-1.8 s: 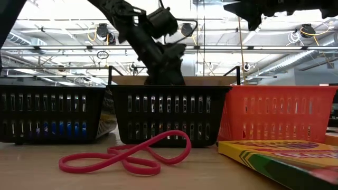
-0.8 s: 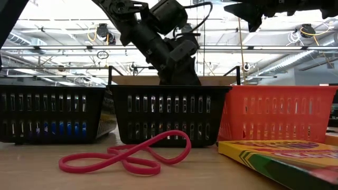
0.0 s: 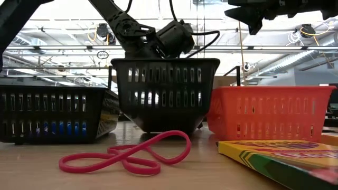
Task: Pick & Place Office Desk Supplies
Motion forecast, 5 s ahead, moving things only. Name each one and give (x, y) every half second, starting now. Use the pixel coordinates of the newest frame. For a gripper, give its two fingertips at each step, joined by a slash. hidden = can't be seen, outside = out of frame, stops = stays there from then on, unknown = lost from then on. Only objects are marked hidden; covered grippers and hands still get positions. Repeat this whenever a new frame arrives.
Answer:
black slotted basket: (165, 94) (166, 90) (163, 108) (162, 115) stops
pink rubber band: hidden hidden hidden hidden (199, 22) (192, 26) (200, 25) (209, 18) (203, 22) (199, 23) (198, 23)
robot's left gripper: (191, 125)/(197, 126) (195, 123)/(195, 123) (202, 86)/(202, 86) (197, 14)/(197, 14) outside outside outside outside stops
robot's right gripper: (227, 6)/(224, 16) (227, 7)/(224, 16) (227, 8)/(224, 18) (227, 9)/(224, 18) (221, 11)/(218, 21) (212, 11)/(209, 20) (211, 10)/(208, 20) (211, 8)/(208, 18) (211, 7)/(208, 16) (210, 7)/(208, 16) (209, 11)/(209, 11)

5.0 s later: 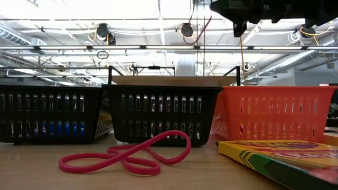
pink rubber band: (198, 23) (211, 20) (225, 16) (258, 21) (267, 23) (255, 130) stops
robot's right gripper: (209, 11)/(209, 11) (209, 11)/(209, 11) (209, 10)/(209, 10) outside outside outside/(239, 5) outside/(236, 9) outside (329, 31)/(316, 43) outside outside

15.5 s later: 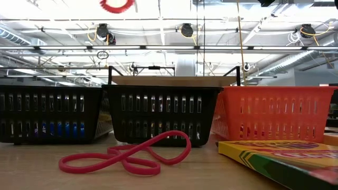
red spiral coil band: (117, 2) (77, 18) (69, 73) hidden hidden hidden hidden hidden hidden hidden hidden
robot's left gripper: outside (65, 11)/(65, 10) (59, 39)/(60, 33) (120, 28)/(125, 18) outside (178, 5)/(183, 1) (176, 16)/(182, 13) (182, 14)/(187, 9) stops
robot's right gripper: outside outside outside outside outside/(240, 9) (291, 5)/(275, 28) outside outside outside outside outside

